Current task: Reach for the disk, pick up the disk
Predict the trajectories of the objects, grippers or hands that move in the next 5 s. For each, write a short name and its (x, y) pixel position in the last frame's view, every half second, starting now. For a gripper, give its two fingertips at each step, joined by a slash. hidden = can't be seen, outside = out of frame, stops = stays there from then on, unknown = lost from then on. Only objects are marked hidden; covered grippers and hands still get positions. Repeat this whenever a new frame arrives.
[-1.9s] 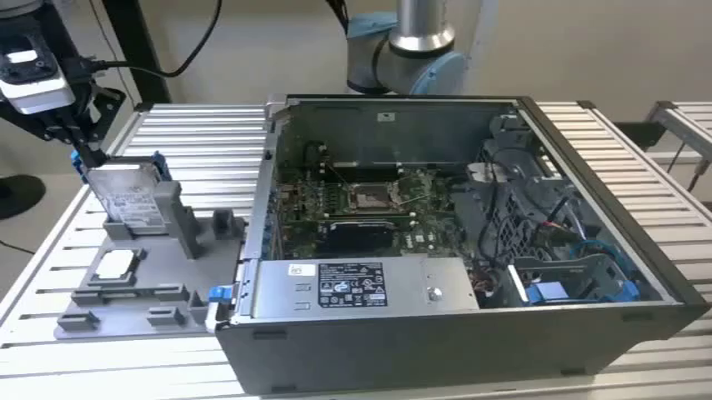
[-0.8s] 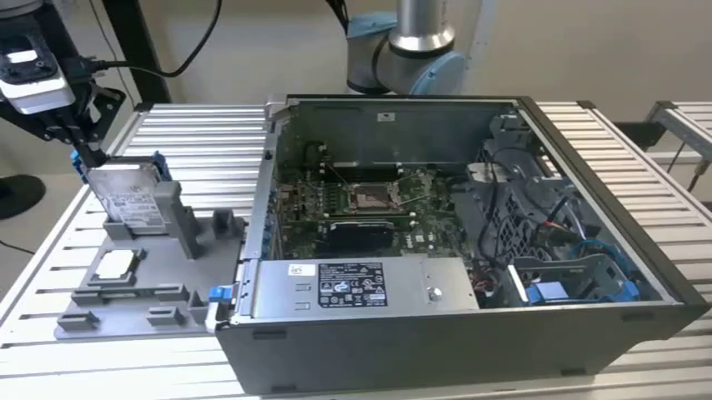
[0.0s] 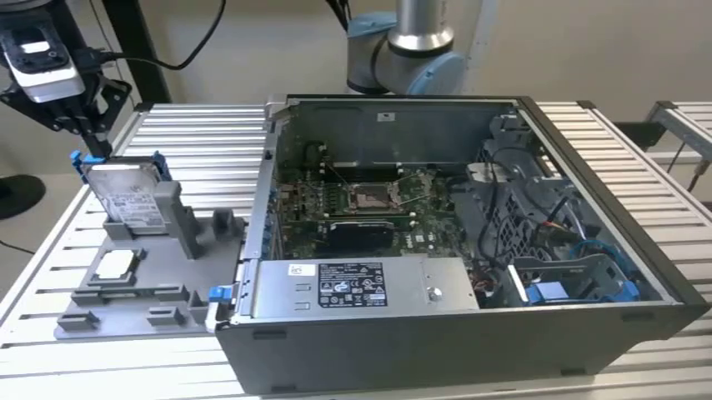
gripper: (106, 155)/(106, 155) (106, 147)/(106, 147) (95, 146)/(95, 146) (89, 147)/(89, 147) stops

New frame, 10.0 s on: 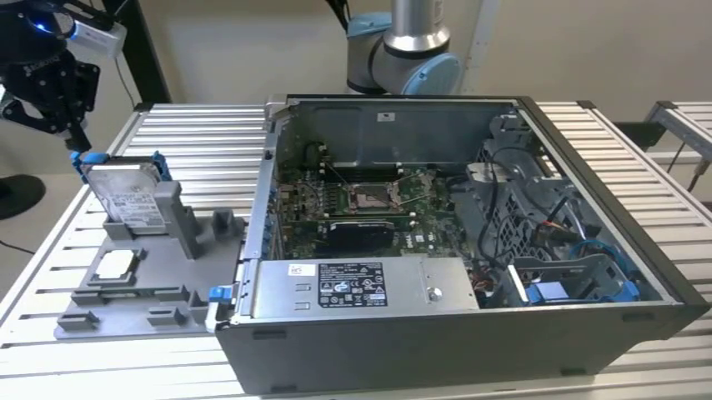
gripper: (82, 150)/(82, 150) (82, 150)/(82, 150) (83, 151)/(83, 151) (87, 151)/(87, 151) (87, 151)/(87, 151) (99, 123)/(63, 165) (99, 123)/(63, 165) (99, 124)/(63, 165) (102, 126)/(66, 167) (105, 130)/(71, 171) (109, 134)/(76, 175)

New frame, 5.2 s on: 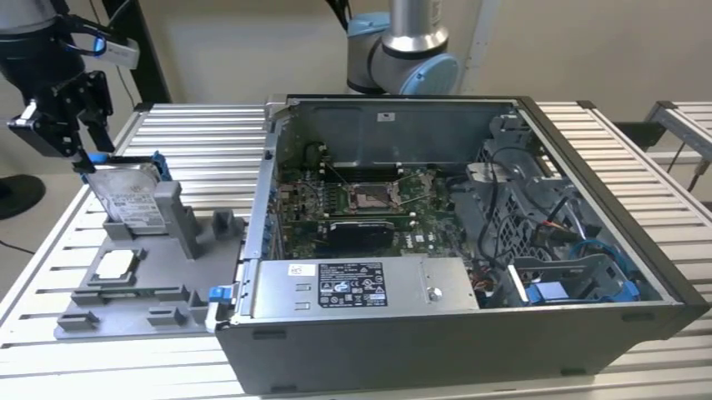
gripper: (110, 136)/(78, 177) (114, 141)/(83, 182) (116, 146)/(87, 187) (119, 151)/(90, 192) (122, 156)/(95, 197) (125, 160)/(99, 201) (128, 165)/(102, 206) stops

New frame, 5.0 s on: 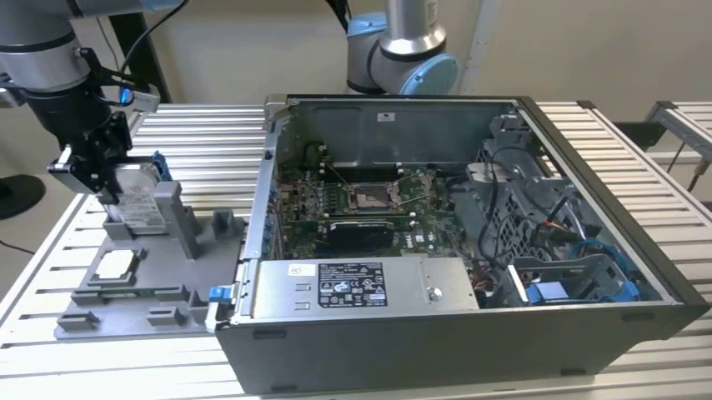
hard disk in blue caddy: (132, 196) (134, 194) (135, 194) (135, 194) (135, 194) (134, 192) (131, 187) (129, 182) (127, 176) (124, 169) (122, 162)
gripper: (129, 167)/(104, 208) (121, 193)/(121, 193) (121, 193)/(121, 193) (121, 193)/(121, 193) (121, 193)/(121, 193) (121, 193)/(121, 193) (116, 185)/(116, 185) (113, 179)/(113, 179) (113, 178)/(113, 178) (112, 174)/(112, 174) (107, 164)/(107, 164)

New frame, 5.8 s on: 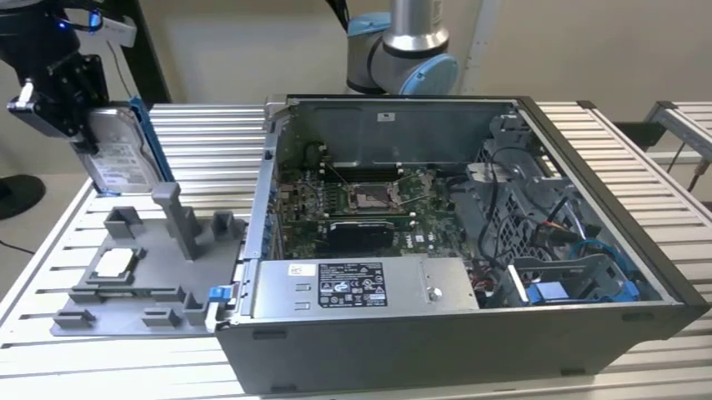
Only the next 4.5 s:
hard disk in blue caddy: (118, 150) (113, 136) (108, 123) (101, 110) (95, 99) (88, 87) (82, 76) (77, 65) (72, 54) (69, 48)
gripper: (96, 144)/(96, 144) (89, 132)/(89, 132) (81, 117)/(81, 117) (74, 104)/(74, 104) (69, 95)/(69, 95) (62, 84)/(62, 84) (55, 71)/(55, 71) (47, 56)/(47, 56) (39, 42)/(39, 42) (40, 40)/(40, 40)

